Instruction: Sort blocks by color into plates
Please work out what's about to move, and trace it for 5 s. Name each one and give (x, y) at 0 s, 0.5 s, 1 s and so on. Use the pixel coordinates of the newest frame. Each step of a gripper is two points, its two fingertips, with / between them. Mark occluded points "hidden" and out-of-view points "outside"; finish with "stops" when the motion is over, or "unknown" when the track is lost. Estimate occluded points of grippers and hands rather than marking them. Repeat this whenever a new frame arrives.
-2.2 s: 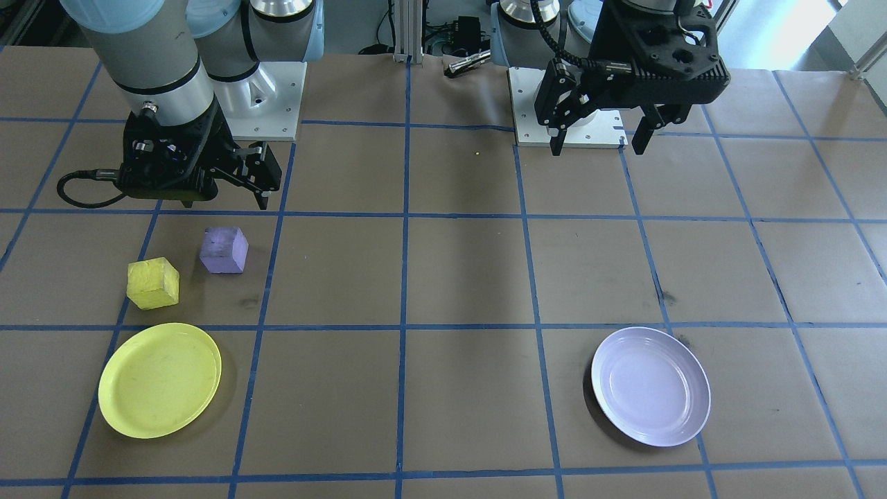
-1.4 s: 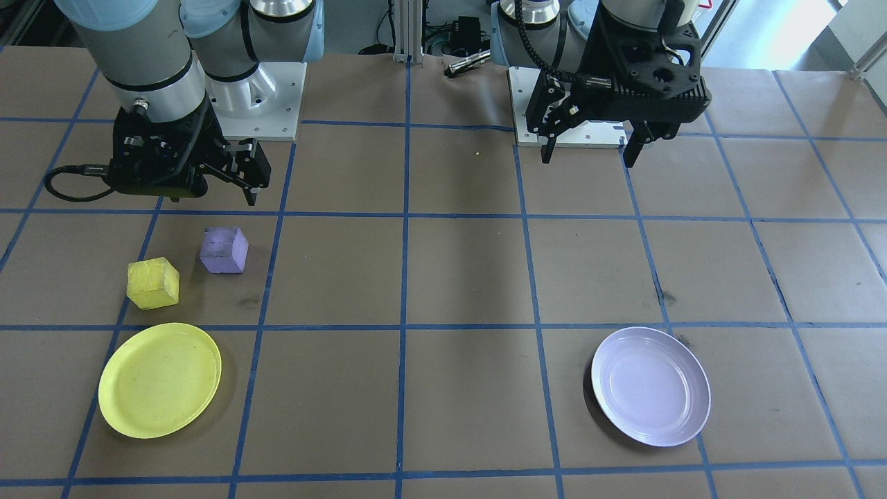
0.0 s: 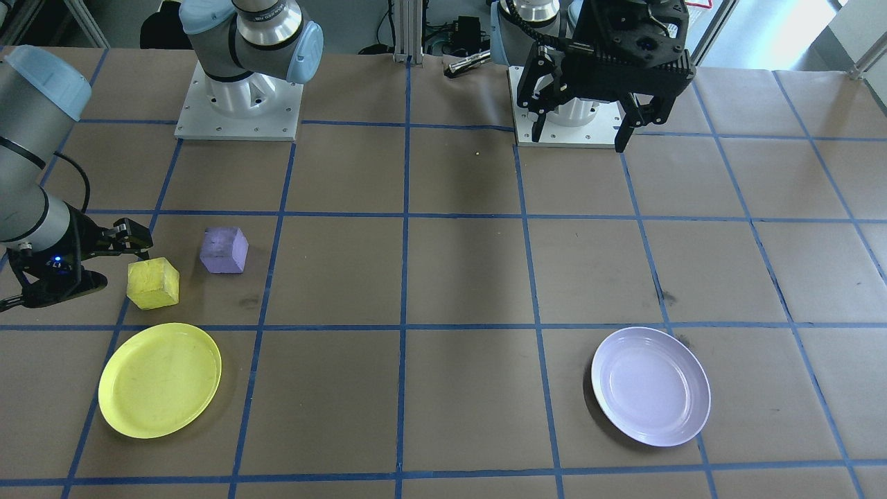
yellow block: (152, 283) (152, 283) (152, 283) (150, 283) (142, 284) (143, 306) (151, 345) (160, 384) (162, 392) stops
left gripper: (148, 251)/(105, 281) (160, 258)/(127, 281) (171, 265)/(148, 281) (175, 271)/(160, 282) (162, 274)/(148, 284) (160, 293)/(143, 308) (166, 324)/(144, 347) (171, 355)/(144, 386) (177, 322)/(120, 368) (198, 300)/(152, 329) (221, 279)/(192, 289)

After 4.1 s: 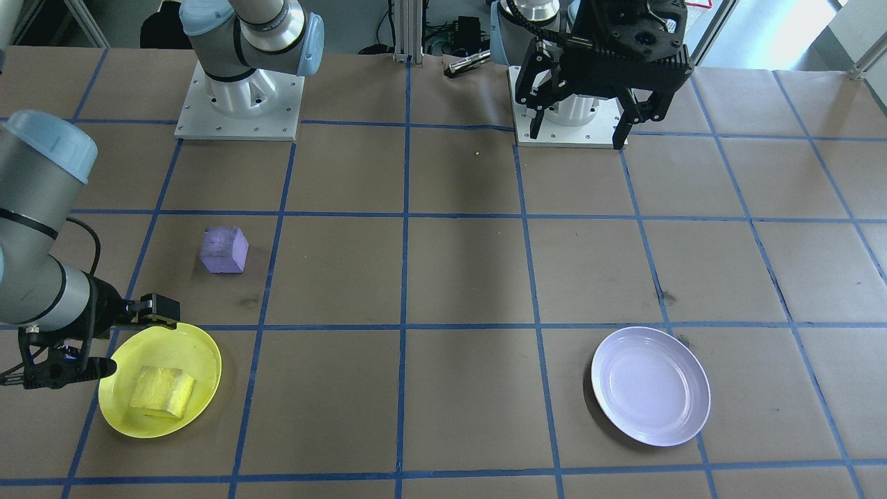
purple block: (223, 249) (223, 249) (223, 249) (223, 249) (227, 247) (259, 247) (346, 251) (433, 255) (453, 261) (463, 267) (471, 273)
left gripper: (177, 317)/(116, 365) (200, 297)/(157, 325) (223, 277)/(197, 285) (245, 258)/(236, 247) (245, 251)/(236, 244) (275, 248)/(262, 245) (366, 251)/(345, 254) (456, 255)/(427, 262) (456, 257)/(417, 271) (443, 260)/(392, 280) (415, 258)/(354, 281)

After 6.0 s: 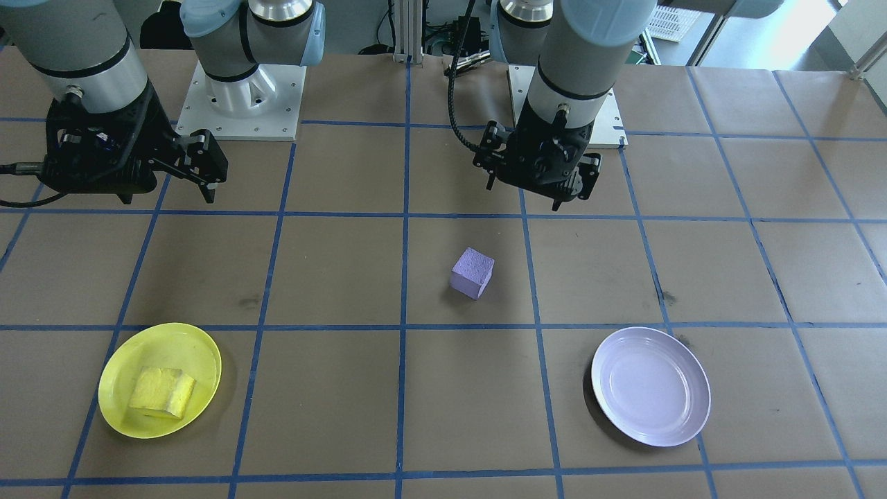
purple block: (471, 273) (471, 273) (471, 273) (471, 273) (471, 273) (472, 273) (474, 273) (482, 276) (546, 307) (610, 338) (663, 364)
left gripper: (211, 202)/(126, 204) (214, 197)/(131, 200) (218, 192)/(136, 195) stops
right gripper: (489, 189)/(556, 209) (475, 219)/(534, 235) (461, 249)/(513, 261) (448, 277)/(492, 285) (449, 276)/(493, 285) (452, 276)/(493, 284) (457, 275)/(492, 283) (469, 277)/(497, 286) (532, 304)/(554, 317) (595, 331)/(612, 348) (647, 354)/(659, 375)

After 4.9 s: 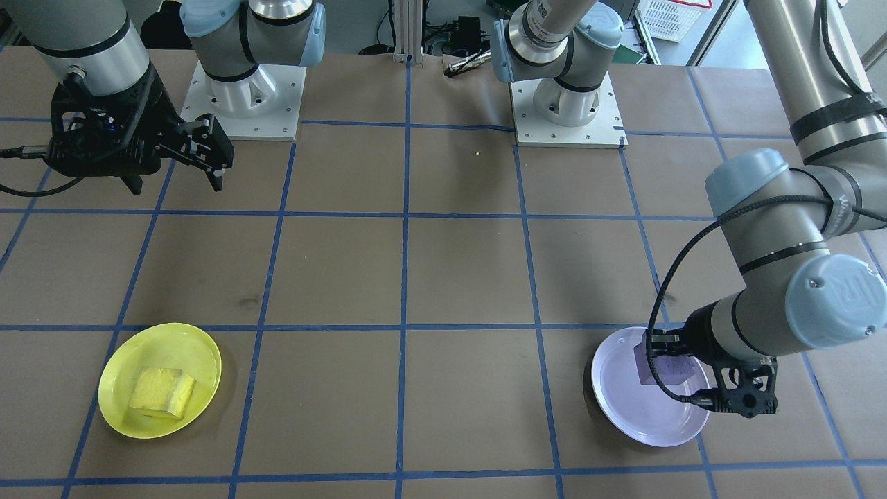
purple block: (664, 363) (658, 369) (653, 374) stops
left gripper: (218, 191)/(137, 194) (218, 191)/(137, 194) (218, 191)/(136, 194) (218, 194)/(136, 197) (219, 200)/(137, 204) (218, 204)/(137, 208) (216, 206)/(135, 209) (217, 208)/(136, 211) stops
right gripper: (649, 353)/(660, 374) (641, 359)/(656, 381) (633, 364)/(653, 388) (627, 353)/(659, 382) (623, 329)/(673, 366) (614, 295)/(679, 326) (595, 239)/(672, 238) (590, 227)/(668, 221) (587, 223)/(666, 218) stops

